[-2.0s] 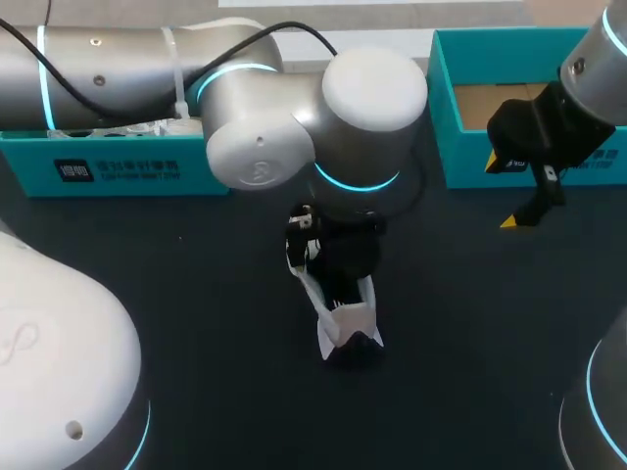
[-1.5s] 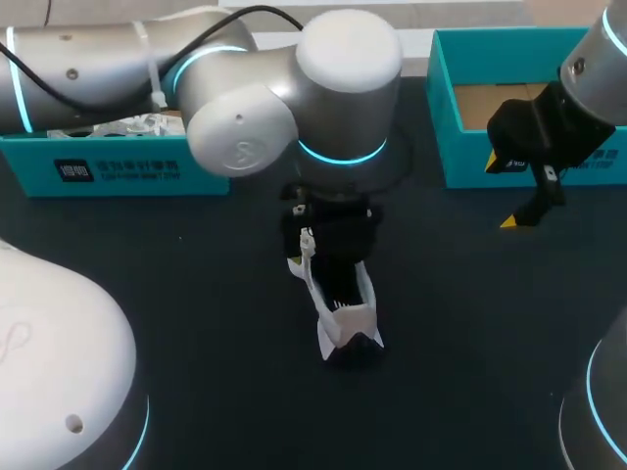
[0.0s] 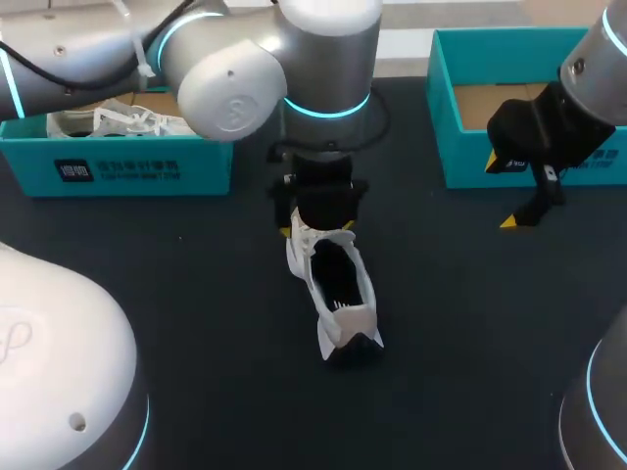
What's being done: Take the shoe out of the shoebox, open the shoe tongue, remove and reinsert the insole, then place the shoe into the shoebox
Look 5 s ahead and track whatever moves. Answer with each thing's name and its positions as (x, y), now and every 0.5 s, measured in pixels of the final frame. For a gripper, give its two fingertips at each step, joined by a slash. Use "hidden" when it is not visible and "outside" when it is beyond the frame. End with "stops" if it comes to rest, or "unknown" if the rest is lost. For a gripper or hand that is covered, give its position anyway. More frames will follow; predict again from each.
robot's left gripper: (336, 231)/(290, 237) (332, 229)/(302, 234) (326, 226)/(311, 229) (333, 239)/(319, 241) (333, 246)/(324, 247) (324, 242)/(310, 245) (311, 231)/(296, 236) (318, 240)/(304, 247) (330, 235)/(317, 241) (338, 218)/(323, 222) (350, 237)/(337, 238)

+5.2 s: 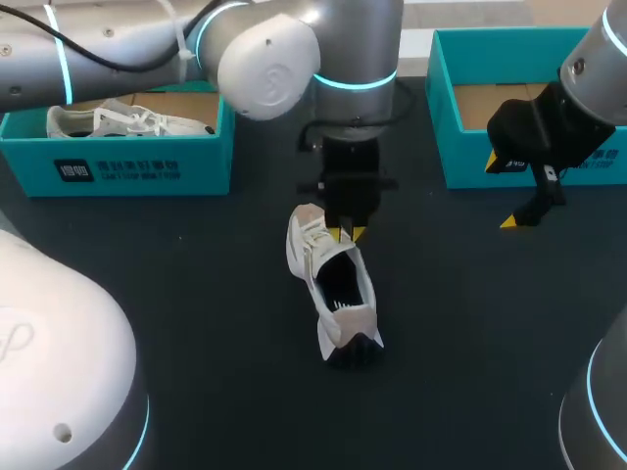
robot's left gripper: (350, 241)/(338, 242) (346, 246)/(335, 246) (344, 255)/(333, 254) (340, 266)/(328, 266) (345, 268)/(332, 268) (343, 263)/(328, 264) (341, 258)/(325, 264) (348, 250)/(307, 280) (350, 250)/(313, 284) (356, 251)/(345, 296) (342, 265)/(351, 314)

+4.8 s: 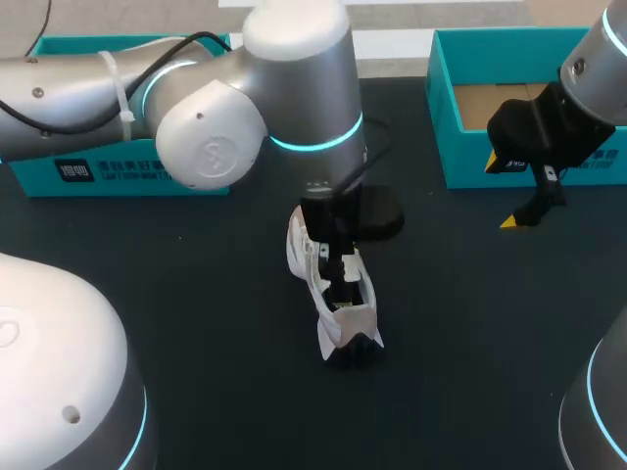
beige and white sneaker: (333, 284) (333, 284) (333, 284) (333, 284) (333, 284) (334, 274) (335, 261) (331, 236) (320, 192) (305, 169) (266, 145)
robot's left gripper: (346, 260)/(345, 307) (350, 287)/(370, 338) (347, 309)/(369, 360) (338, 316)/(356, 362) (345, 322)/(359, 361) (357, 336)/(363, 357) (358, 346)/(361, 354) (339, 301)/(340, 310) (323, 248)/(323, 257) (321, 241)/(321, 250) (260, 210)/(259, 219)

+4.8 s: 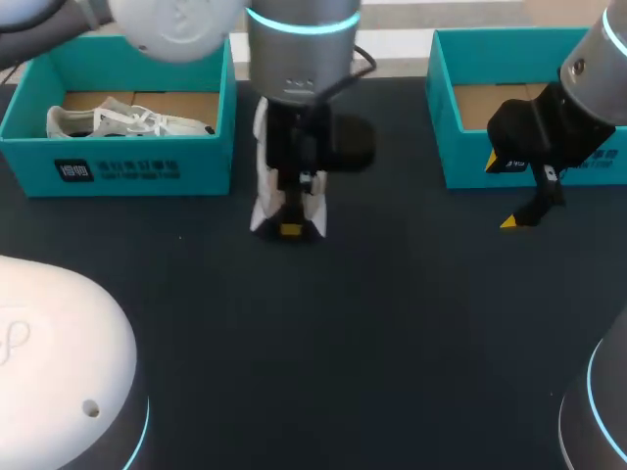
beige and white sneaker: (290, 162) (229, 120) (141, 106) (85, 86) (50, 64) (21, 40) (21, 18) (24, 9) (31, 8) (45, 12) (60, 22)
robot's left gripper: (288, 225)/(288, 234) (216, 185)/(215, 193) (131, 162)/(129, 169) (92, 155)/(90, 162) (45, 127)/(43, 134) (4, 89)/(2, 95) (9, 52)/(7, 58) (12, 45)/(10, 50) outside outside outside

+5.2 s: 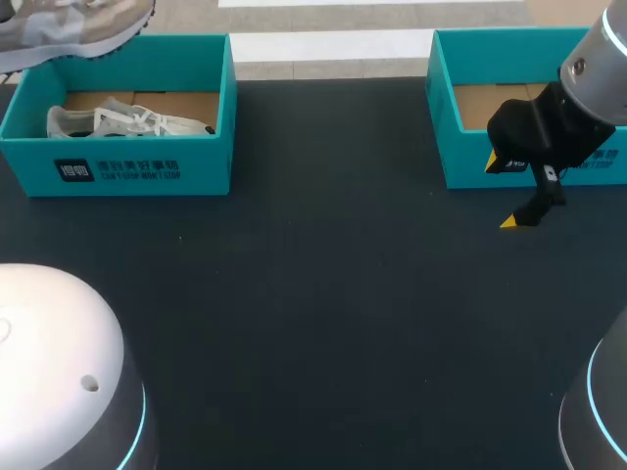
beige and white sneaker: (65, 26) (77, 42) (92, 47) (111, 53) (124, 72) (137, 82) (142, 91) stops
robot's left gripper: outside outside (20, 48)/(10, 47) (45, 53)/(36, 53) (59, 80)/(50, 79) (76, 94)/(68, 94) (92, 86)/(59, 87) (89, 54)/(45, 52) (85, 45)/(39, 41) (76, 55)/(28, 53) (76, 69)/(27, 70)

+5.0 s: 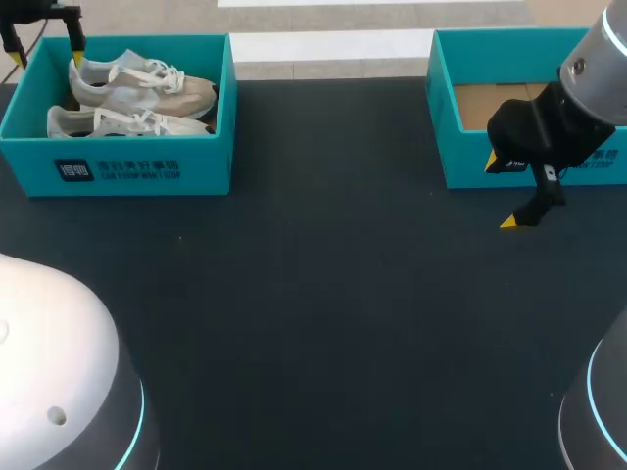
white sneaker with black N logo: (129, 138) (129, 138) (129, 138) (129, 138) (129, 138) (129, 138) (129, 138) (127, 135) (120, 107) (111, 65) (110, 54)
robot's left gripper: (76, 69)/(27, 70) (75, 84)/(25, 83) (72, 104)/(22, 101) (55, 117)/(24, 115) (60, 124)/(40, 121) (61, 134)/(41, 131) (66, 146)/(46, 144) (61, 149)/(53, 148) (49, 125)/(40, 125) (35, 80)/(25, 80) (29, 65)/(18, 64)

